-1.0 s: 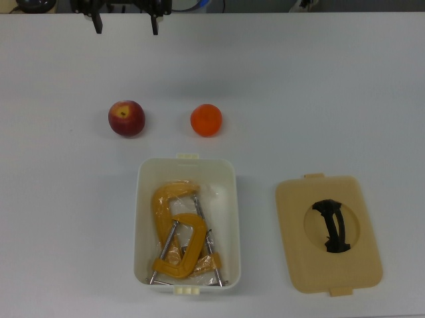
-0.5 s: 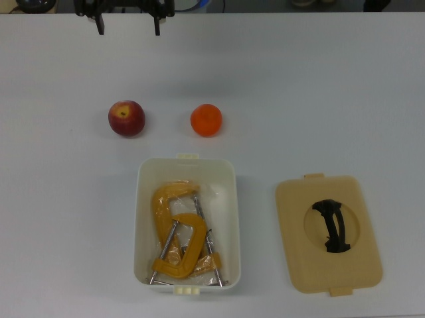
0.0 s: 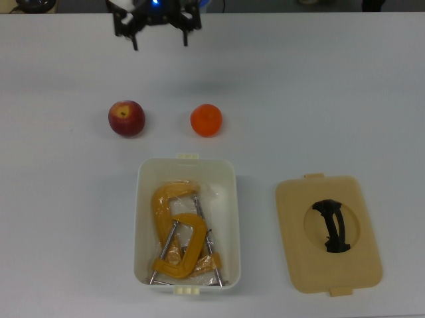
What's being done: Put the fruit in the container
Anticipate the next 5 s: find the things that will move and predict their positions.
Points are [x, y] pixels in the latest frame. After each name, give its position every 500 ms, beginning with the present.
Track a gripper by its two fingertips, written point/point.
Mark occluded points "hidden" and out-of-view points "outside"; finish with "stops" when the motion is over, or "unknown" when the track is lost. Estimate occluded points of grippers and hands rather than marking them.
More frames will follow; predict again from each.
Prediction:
orange fruit: [206, 121] [206, 121] [206, 121] [206, 122] [208, 124] [205, 128] [190, 175] [178, 198] [181, 200] stops
gripper: [138, 46]/[183, 42] [181, 86]/[219, 78] [184, 109]/[218, 99] [191, 122]/[218, 113] [198, 123]/[224, 114] [190, 112]/[228, 106] [169, 176]/[207, 172] [149, 137]/[197, 134] [123, 95]/[167, 90] [111, 112]/[149, 107] [102, 121]/[136, 115]

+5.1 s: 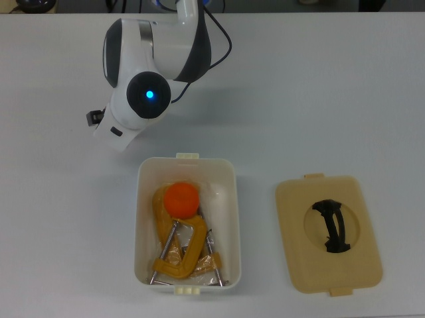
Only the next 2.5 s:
red apple: hidden [138, 125] [172, 157] [181, 182] stops
gripper: [102, 121]/[136, 115] [111, 115]/[152, 111] [154, 163]/[200, 162] [146, 131]/[193, 133] [129, 84]/[177, 84] [130, 86]/[177, 85]

